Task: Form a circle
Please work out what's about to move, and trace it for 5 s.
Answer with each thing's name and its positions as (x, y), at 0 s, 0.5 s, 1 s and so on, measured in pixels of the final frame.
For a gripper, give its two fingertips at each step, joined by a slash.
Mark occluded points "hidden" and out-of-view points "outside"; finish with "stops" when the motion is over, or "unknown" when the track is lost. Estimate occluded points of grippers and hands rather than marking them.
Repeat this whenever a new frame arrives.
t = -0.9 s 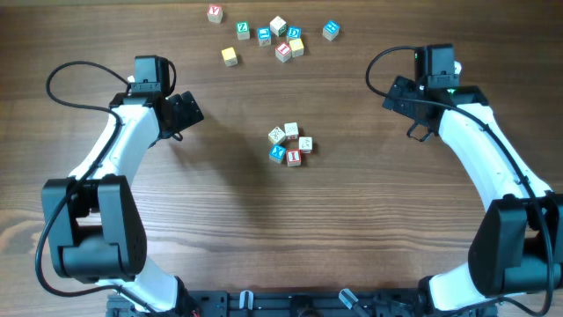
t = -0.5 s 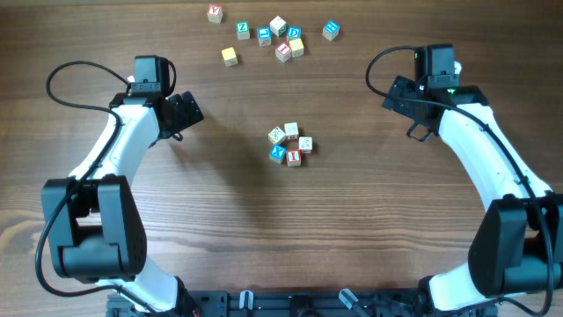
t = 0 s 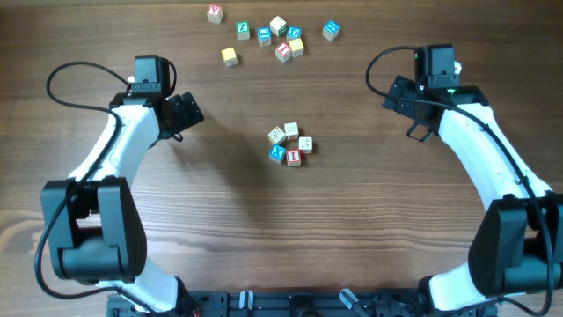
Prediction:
robot's left gripper: (156, 134)/(192, 116) (183, 104)/(226, 91) (183, 104)/(226, 91) (175, 71)/(220, 57) (132, 153)/(174, 140) (115, 153)/(158, 145) (134, 161)/(174, 154) (146, 174)/(184, 162) stops

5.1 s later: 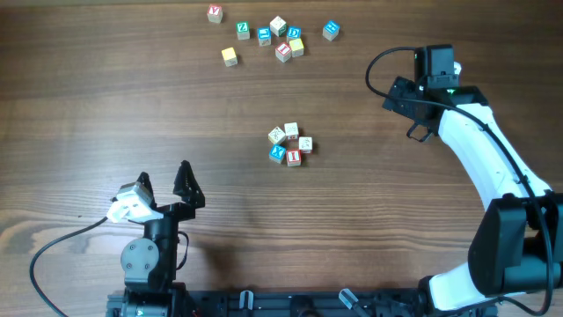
robot's right gripper: (397, 97)/(437, 114) (397, 97)/(437, 114) (406, 83)/(447, 102) (479, 70)/(529, 96) (424, 114)/(471, 134) (450, 141)/(490, 150) (439, 149)/(477, 159) (425, 154)/(462, 165) stops

